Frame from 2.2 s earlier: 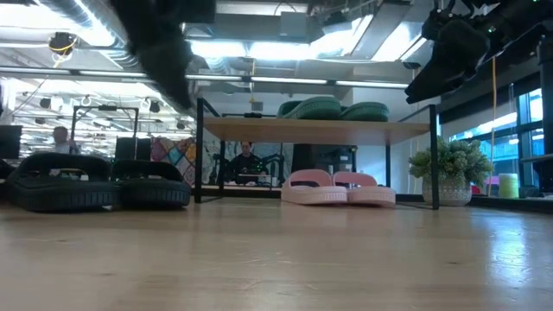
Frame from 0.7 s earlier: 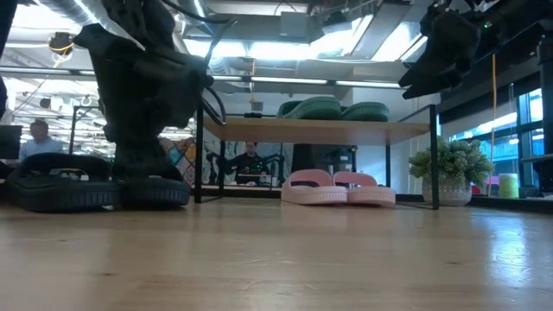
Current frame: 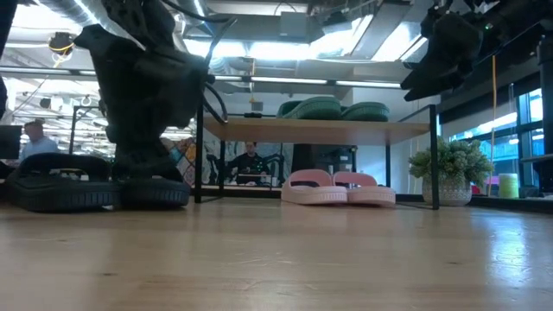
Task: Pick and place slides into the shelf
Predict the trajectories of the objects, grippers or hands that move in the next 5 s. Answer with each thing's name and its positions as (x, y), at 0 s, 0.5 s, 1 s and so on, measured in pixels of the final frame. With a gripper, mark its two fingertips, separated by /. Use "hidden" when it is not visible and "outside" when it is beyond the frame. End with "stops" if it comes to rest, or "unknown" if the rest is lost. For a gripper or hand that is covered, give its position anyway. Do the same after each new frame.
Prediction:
black slide sandal: (149, 185) (149, 181) (151, 171) (156, 143) (180, 107) (227, 89) (264, 148) (269, 174) (270, 182) (272, 183) (279, 184)
robot's left gripper: (142, 164)/(149, 178) (145, 169)/(147, 173) (145, 171)/(145, 171) (149, 138)/(149, 139) (163, 101)/(163, 101) (239, 78)/(239, 78) (262, 153)/(262, 153) (261, 168)/(261, 168) (257, 171)/(258, 174) (262, 172)/(262, 174) (264, 171)/(266, 176)
robot's right gripper: (401, 88)/(404, 99) (401, 88)/(405, 99) (401, 88)/(405, 100) (403, 91)/(406, 101) (406, 94)/(408, 104) (406, 94)/(408, 103) (406, 94)/(408, 103) (407, 96)/(409, 104) (410, 99)/(411, 107) stops

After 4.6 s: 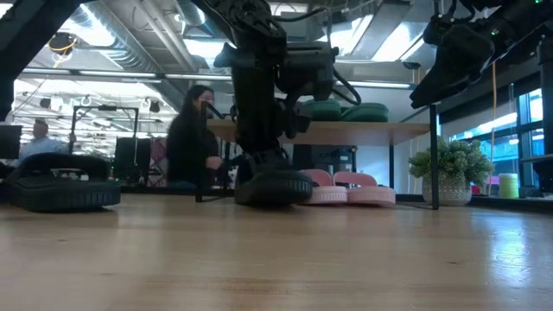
black slide sandal: (272, 183) (280, 184) (282, 186) (284, 187) (285, 188) (287, 189) (286, 189) (286, 189) (284, 189) (276, 188) (269, 188)
robot's left gripper: (262, 172)/(263, 175) (268, 171)/(270, 175) (269, 171)/(271, 176) (268, 170)/(273, 184) (270, 166)/(276, 181) (280, 138)/(288, 151) (348, 130)/(352, 122) (321, 191)/(325, 189) (311, 196)/(315, 197) (292, 195)/(297, 203) (284, 194)/(288, 202)

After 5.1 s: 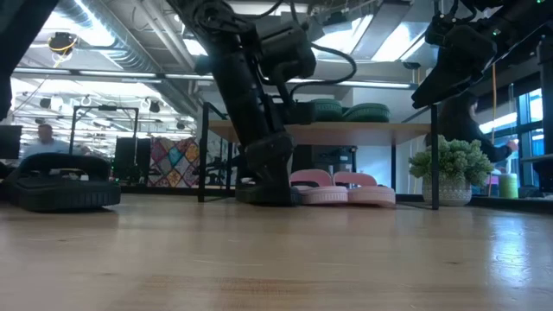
wooden shelf with black metal frame: (318, 152) (318, 152) (318, 152) (318, 152) (318, 152) (318, 152) (318, 152) (316, 152) (303, 152) (292, 152) (292, 152)
green slide sandal: (313, 111) (313, 111) (313, 111) (313, 111) (313, 111) (313, 111) (313, 111) (309, 111) (299, 111) (290, 111) (290, 111)
green slide sandal: (362, 114) (362, 114) (362, 114) (362, 114) (362, 114) (362, 114) (362, 114) (358, 114) (347, 114) (338, 113) (337, 113)
robot's left gripper: (283, 194)/(288, 202) (284, 190)/(288, 196) (295, 88)/(293, 76) (228, 65)/(231, 57) (209, 47)/(211, 37) (207, 54)/(208, 44) (205, 48)/(204, 36) (203, 43)/(201, 29) (202, 46)/(200, 33) (202, 46)/(200, 33) (200, 40)/(197, 26)
robot's right gripper: (413, 102)/(413, 109) (411, 99)/(412, 107) (407, 39)/(396, 59) (398, 47)/(406, 55) (400, 58)/(417, 64) (407, 93)/(428, 94) (413, 116)/(433, 113) (407, 125)/(428, 123) (391, 122)/(412, 124) (372, 115)/(391, 122) (364, 62)/(377, 74)

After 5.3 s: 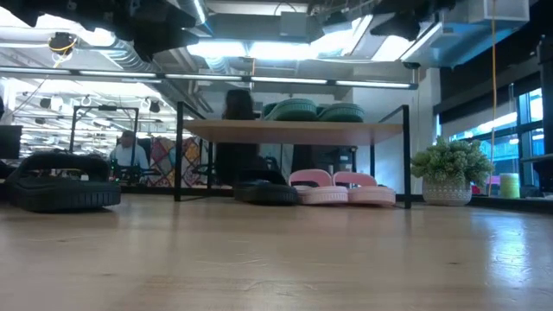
black slide sandal: (63, 184) (63, 184) (63, 184) (63, 184) (63, 184) (61, 184) (60, 184) (60, 183) (58, 180) (70, 144) (102, 62)
robot's left gripper: (200, 40)/(197, 26) (196, 34)/(190, 14) (176, 84)/(180, 84) (83, 126)/(88, 141) (76, 140)/(81, 159) (51, 155)/(53, 176) (49, 156)/(51, 176) (60, 158)/(63, 179) (57, 166)/(58, 174) (68, 157)/(68, 157) (141, 96)/(141, 96)
robot's right gripper: (369, 19)/(370, 36) (402, 34)/(390, 55) (411, 67)/(397, 88) (408, 57)/(394, 78) stops

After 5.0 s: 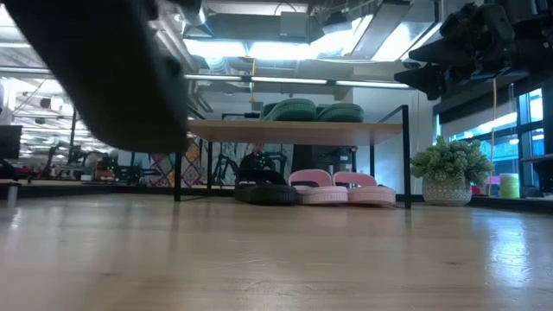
black slide sandal: (102, 62) (177, 109) (204, 173) (217, 180) (218, 183) (217, 187) stops
robot's left gripper: (141, 96)/(141, 96) (213, 135)/(213, 135) (214, 175)/(214, 175) (215, 174)/(215, 174) (212, 173)/(213, 177) (211, 169)/(211, 182) (215, 167)/(217, 181) (217, 163)/(219, 178) (218, 161)/(220, 176) (213, 166)/(215, 180) (214, 167)/(216, 181)
robot's right gripper: (408, 55)/(394, 76) (409, 59)/(394, 79) (410, 67)/(396, 87) (410, 68)/(396, 88) (411, 71)/(397, 91) (411, 71)/(397, 91) (411, 71)/(397, 91) (411, 71)/(397, 91) (411, 71)/(397, 91) (411, 70)/(397, 91) (398, 81)/(388, 96)

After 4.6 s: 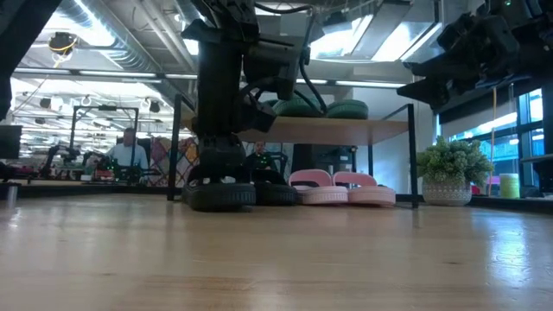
robot's left gripper: (213, 166)/(215, 181) (214, 167)/(216, 181) (215, 167)/(216, 181) (215, 167)/(216, 181) (215, 167)/(216, 181) (215, 168)/(216, 182) (213, 169)/(215, 183) (210, 165)/(209, 180) (216, 158)/(213, 174) (211, 161)/(207, 176) (188, 98)/(184, 102)
robot's right gripper: (411, 71)/(397, 91) (394, 83)/(386, 98) (382, 79)/(381, 87) (370, 89)/(369, 100) (377, 94)/(373, 106) (375, 106)/(371, 116) (375, 107)/(371, 117) stops

